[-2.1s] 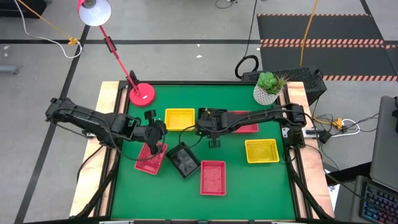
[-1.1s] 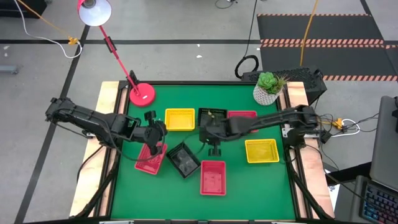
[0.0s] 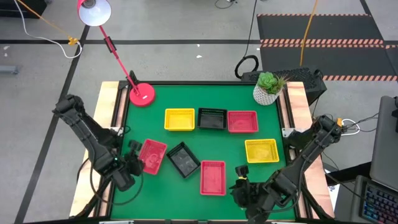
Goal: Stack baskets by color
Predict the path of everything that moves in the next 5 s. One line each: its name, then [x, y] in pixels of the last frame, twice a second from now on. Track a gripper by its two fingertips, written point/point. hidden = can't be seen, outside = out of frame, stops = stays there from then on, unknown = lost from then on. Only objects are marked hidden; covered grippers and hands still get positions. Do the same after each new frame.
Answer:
pink plastic basket: [151, 157] [151, 157] [151, 157] [151, 153] [153, 147] [168, 138] [196, 132] [209, 132] [210, 136] [212, 139] [212, 140]
robot's left gripper: [139, 161]/[139, 162] [139, 157]/[137, 158] [144, 150]/[137, 154] [143, 152]/[139, 154] [144, 154]/[144, 154] [157, 145]/[157, 145] [190, 140]/[190, 141] [201, 141]/[201, 141] [204, 145]/[204, 145] [205, 148]/[205, 149] [207, 151]/[207, 151]
robot's right gripper: [230, 193]/[230, 189] [230, 193]/[229, 189] [230, 193]/[229, 189] [230, 193]/[229, 189] [228, 189]/[227, 185] [208, 176]/[208, 172] [200, 164]/[202, 157] [205, 159]/[208, 150] [210, 155]/[211, 149] [212, 153]/[213, 150] [212, 154]/[213, 152]

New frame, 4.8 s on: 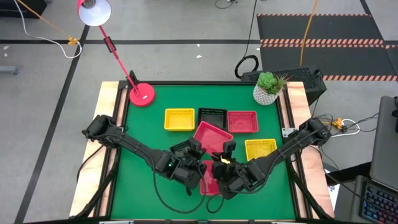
pink plastic basket: [213, 139] [211, 140] [215, 142] [222, 138] [231, 128] [240, 119] [240, 116] [237, 116] [240, 114] stops
robot's left gripper: [206, 150]/[206, 150] [208, 151]/[207, 152] [202, 147]/[201, 157] [181, 136]/[182, 143] [178, 135]/[179, 141] [185, 136]/[185, 142] [187, 133]/[187, 138] [195, 126]/[196, 131] [208, 120]/[208, 128] [209, 123]/[208, 131] [206, 124]/[205, 131]
robot's right gripper: [212, 155]/[213, 152] [213, 153]/[213, 153] [218, 153]/[218, 153] [228, 157]/[228, 156] [241, 140]/[241, 140] [247, 129]/[247, 129] [248, 125]/[248, 125] [243, 126]/[243, 126] [246, 124]/[246, 124] stops

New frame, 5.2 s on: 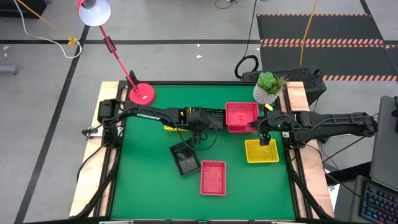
pink plastic basket: [242, 114] [242, 114] [242, 114] [243, 115] [243, 117] [243, 119] [243, 120] stops
robot's left gripper: [204, 125]/[204, 130] [202, 126]/[202, 131] [200, 128]/[200, 132] [202, 127]/[201, 131] [203, 126]/[203, 131] [203, 129]/[203, 134] [203, 129]/[203, 134] [203, 129]/[203, 134] [204, 128]/[204, 133] [205, 122]/[205, 127] [199, 119]/[199, 124]
robot's right gripper: [247, 124]/[247, 124] [247, 124]/[247, 124] [247, 124]/[247, 124] [249, 125]/[249, 125] [248, 127]/[248, 126] [248, 127]/[248, 127] [248, 128]/[248, 128] [248, 129]/[247, 124] [237, 127]/[238, 121] [223, 135]/[223, 134] [219, 134]/[219, 134]

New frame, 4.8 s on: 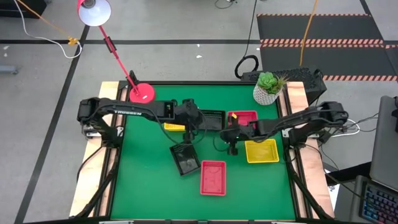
robot's left gripper: [200, 119]/[200, 124] [199, 119]/[199, 124] [198, 119]/[198, 124] [194, 127]/[194, 132] [192, 141]/[191, 146] [189, 143]/[188, 148] [191, 141]/[189, 146] stops
robot's right gripper: [219, 136]/[219, 136] [220, 132]/[220, 132] [221, 130]/[221, 130] [222, 130]/[222, 130] [224, 149]/[224, 149] [221, 183]/[220, 180] [226, 183]/[223, 179] [224, 180]/[223, 178] [222, 181]/[222, 180] stops

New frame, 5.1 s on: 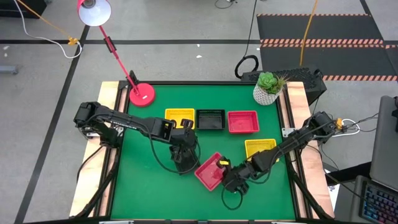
pink plastic basket: [214, 171] [217, 167] [223, 156] [230, 143] [237, 130] [244, 118] [243, 119] stops
robot's left gripper: [193, 140]/[192, 145] [193, 140]/[192, 145] [192, 143]/[191, 148] [188, 152]/[188, 157] [186, 160]/[185, 165] [189, 160]/[188, 165] [191, 157]/[190, 162] [194, 157]/[193, 163] [195, 158]/[194, 163] [195, 158]/[194, 163] [187, 164]/[186, 169]
robot's right gripper: [220, 180]/[220, 180] [223, 176]/[223, 176] [229, 166]/[229, 166] [234, 153]/[234, 153] [241, 136]/[241, 136] [243, 127]/[243, 127] [242, 127]/[242, 126] [242, 128]/[242, 128] [242, 127]/[242, 127] [242, 130]/[242, 127] [240, 135]/[240, 129]

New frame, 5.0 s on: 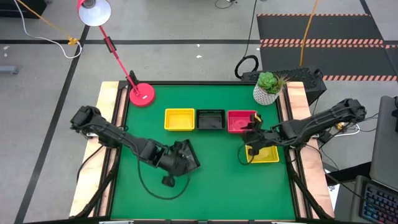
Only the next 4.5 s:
black plastic basket: [185, 157] [185, 157] [185, 157] [185, 157] [184, 157] [184, 157] [184, 156] [184, 154] [199, 146] [211, 114]
robot's left gripper: [187, 164]/[186, 169] [178, 163]/[173, 171] [178, 161]/[174, 165] [177, 162]/[174, 165] [179, 163]/[176, 165] [177, 161]/[175, 163] [177, 160]/[175, 163] [178, 162]/[177, 162] [194, 156]/[193, 157] [207, 127]/[207, 128]
robot's right gripper: [240, 135]/[240, 129] [237, 144]/[237, 137] [238, 148]/[238, 141] [238, 148]/[238, 141] [238, 148]/[238, 141] [238, 148]/[238, 141] [238, 148]/[238, 141] [238, 148]/[238, 141] [238, 148]/[238, 141] [243, 148]/[243, 141]

